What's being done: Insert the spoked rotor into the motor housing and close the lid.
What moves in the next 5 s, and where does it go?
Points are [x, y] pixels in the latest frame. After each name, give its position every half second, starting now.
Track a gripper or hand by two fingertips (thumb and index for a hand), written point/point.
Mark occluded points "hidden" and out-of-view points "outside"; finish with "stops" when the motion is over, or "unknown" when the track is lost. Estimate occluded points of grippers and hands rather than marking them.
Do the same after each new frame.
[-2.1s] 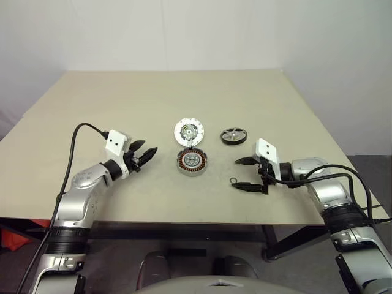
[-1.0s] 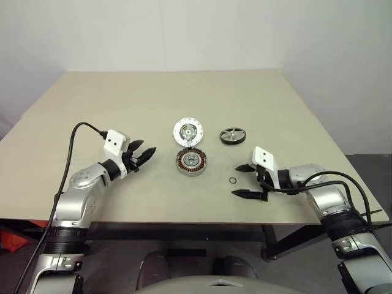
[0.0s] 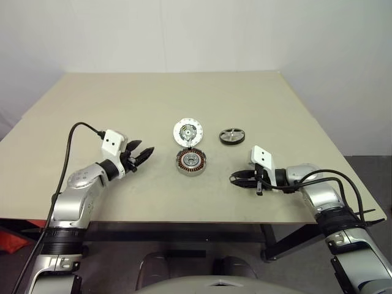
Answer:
small black ring: [233, 179] [225, 165] [204, 150] [190, 158] stops
right gripper: [232, 175]/[230, 182] [224, 162]/[222, 168] [203, 147]/[201, 153] [188, 154]/[187, 160] [187, 156]/[186, 161] [190, 156]/[189, 161] [191, 152]/[187, 164] [192, 147]/[186, 167] [192, 146]/[188, 161] [190, 150]/[190, 154] [190, 151]/[191, 154]

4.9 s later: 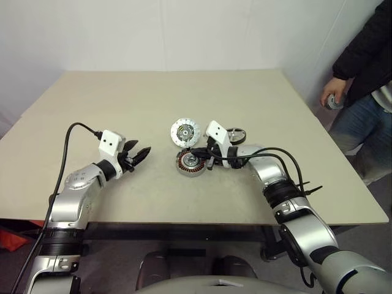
spoked rotor: [233, 136] [233, 136] [233, 136] [233, 136] [233, 136] [233, 136] [233, 136] [232, 137] [228, 135] [225, 133] [213, 138]
right gripper: [190, 150]/[190, 153] [192, 154]/[192, 156] [190, 151]/[190, 154] [188, 157]/[187, 160] [206, 148]/[206, 151] [227, 137]/[229, 139] [243, 134]/[245, 136] [233, 137]/[235, 140] [229, 133]/[231, 136] [225, 129]/[227, 132] [215, 133]/[217, 136]
human hand: [337, 102]/[323, 105] [338, 102]/[324, 104] [361, 105]/[345, 107] [361, 106]/[344, 108] [361, 107]/[344, 109] [360, 106]/[344, 109] stops

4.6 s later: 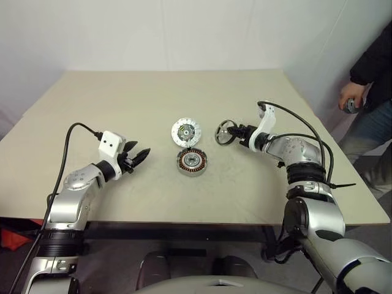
spoked rotor: [226, 132] [210, 139] [194, 146] [190, 151] [188, 156] [186, 156] [185, 157] [180, 160] stops
right gripper: [227, 128]/[228, 131] [212, 134]/[214, 137] [198, 140]/[200, 143] [193, 145]/[195, 148] [190, 149]/[192, 152] [188, 149]/[190, 152] [190, 148]/[192, 153] [190, 141]/[197, 153] [195, 132]/[204, 144] [190, 142]/[196, 149] [186, 151]/[188, 154]

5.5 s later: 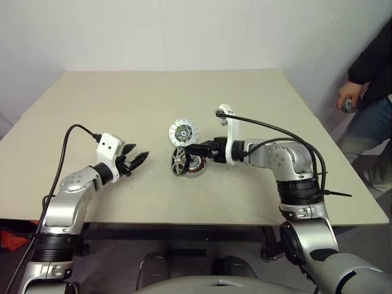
spoked rotor: [180, 160] [180, 160] [180, 161] [178, 157] [179, 153] [185, 156] [190, 153] [194, 150] [191, 152] [193, 152] [188, 152]
right gripper: [184, 148]/[191, 149] [178, 156]/[186, 153] [177, 158]/[185, 154] [180, 153]/[185, 152] [184, 148]/[187, 149] [190, 150]/[192, 152] [195, 147]/[198, 149] [201, 144]/[204, 147] [199, 146]/[201, 149] [201, 146]/[203, 150] [196, 146]/[199, 150]

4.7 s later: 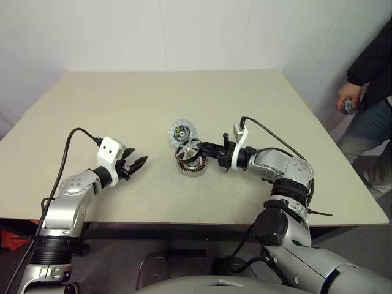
right gripper: [197, 145]/[199, 148] [196, 147]/[198, 151] [196, 147]/[198, 151] [195, 148]/[198, 151] [200, 135]/[204, 144] [205, 122]/[210, 137] [184, 131]/[196, 130] [169, 136]/[181, 127] [167, 138]/[172, 132] [170, 151]/[173, 147] [176, 156]/[178, 153]

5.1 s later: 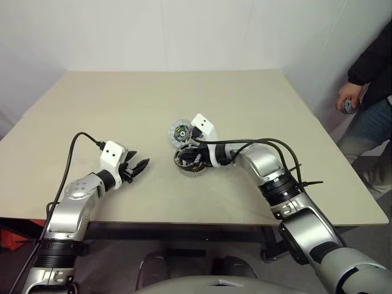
round silver motor lid: [182, 134] [182, 134] [182, 134] [182, 134] [182, 134] [182, 134] [182, 134] [182, 134] [185, 132] [187, 129] [190, 128]
right gripper: [178, 157]/[179, 154] [184, 156]/[186, 154] [182, 158]/[185, 155] [184, 151]/[186, 148] [185, 143]/[188, 140] [192, 145]/[195, 150] [196, 150]/[206, 173] [201, 151]/[212, 171] [199, 151]/[210, 171] [198, 151]/[208, 170] [196, 150]/[205, 169]
human hand: [353, 107]/[338, 110] [351, 107]/[337, 110] [351, 107]/[336, 110] [351, 107]/[336, 110] [351, 108]/[336, 111] [355, 109]/[339, 111] [353, 106]/[338, 109] [354, 106]/[339, 109] [350, 105]/[336, 108] [347, 104]/[333, 107] [345, 104]/[330, 107]

